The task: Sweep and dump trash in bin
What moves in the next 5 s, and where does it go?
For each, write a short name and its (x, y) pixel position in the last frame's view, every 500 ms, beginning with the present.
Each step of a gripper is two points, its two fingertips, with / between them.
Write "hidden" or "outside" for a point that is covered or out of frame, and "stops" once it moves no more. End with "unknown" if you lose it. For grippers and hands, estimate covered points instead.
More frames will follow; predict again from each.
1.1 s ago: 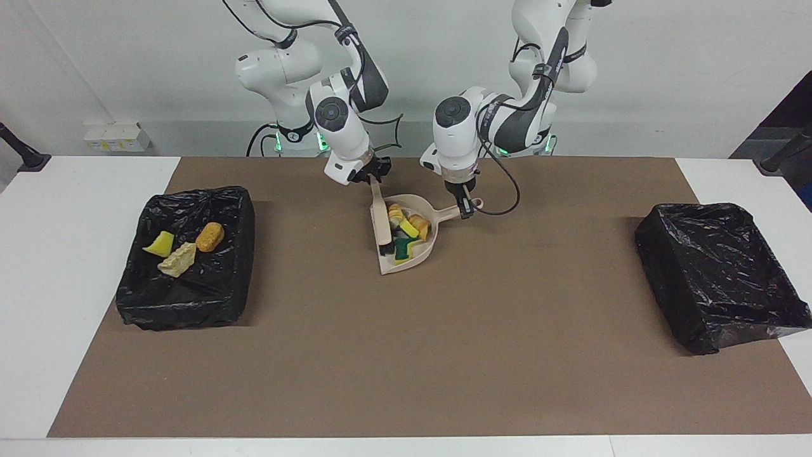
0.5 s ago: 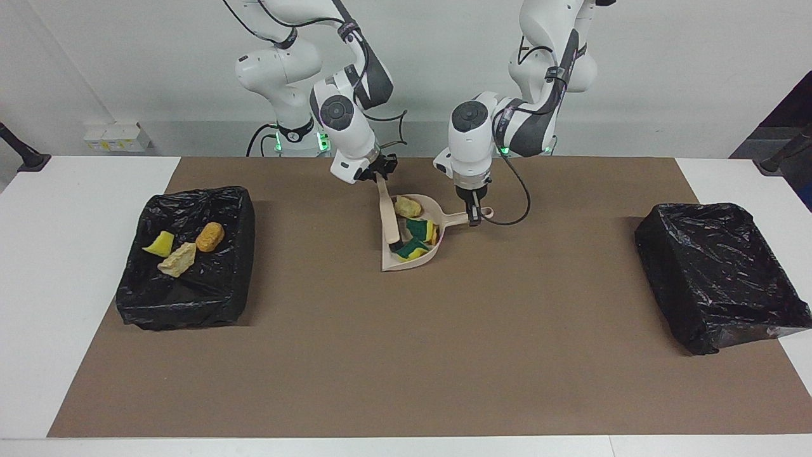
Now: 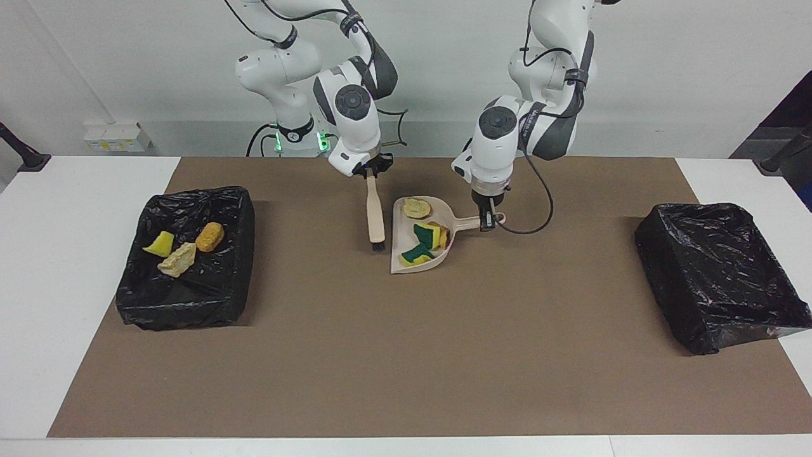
beige dustpan: (430, 232) (484, 230) (575, 225) (670, 225) (740, 230) (766, 231) (782, 223) (726, 233) (599, 265) (498, 300) (467, 306)
beige hand brush: (374, 211) (393, 196) (434, 192) (456, 190) stops
yellowish potato chip: (417, 207) (467, 204) (551, 200) (635, 201) (694, 207) (697, 215) (690, 218) hidden (690, 218) stops
yellow-green sponge: (428, 235) (480, 232) (572, 227) (666, 225) (724, 228) (713, 242) (690, 249) hidden (686, 250) stops
yellow-green sponge: (416, 255) (466, 253) (562, 247) (665, 249) (733, 256) (734, 266) (728, 281) stops
golden pastry piece: (438, 235) (491, 231) (587, 228) (684, 226) (743, 225) (731, 232) (708, 250) hidden (704, 255) stops
robot's left gripper: (483, 221)/(484, 231) (540, 214)/(541, 224) (638, 208)/(641, 218) (740, 196)/(749, 206) outside outside outside outside (650, 202)/(664, 212) (513, 234)/(527, 238) (452, 250)/(465, 249)
robot's right gripper: (366, 177)/(375, 176) (385, 162)/(394, 161) (430, 155)/(439, 155) (449, 164)/(457, 164) (448, 165)/(458, 164) (431, 166)/(462, 165) (378, 186)/(414, 183) (282, 209)/(324, 203) (202, 198)/(246, 199) (187, 179)/(230, 182) (191, 179)/(234, 182)

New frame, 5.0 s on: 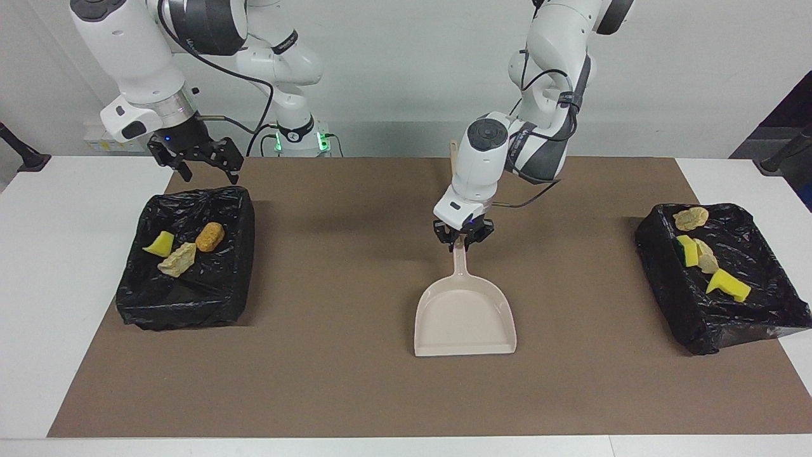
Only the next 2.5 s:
robot's left gripper: (452, 250)/(464, 250) (447, 252)/(473, 251) (491, 243)/(531, 245) (588, 167)/(634, 173) (618, 130)/(666, 135) (624, 131)/(672, 136)

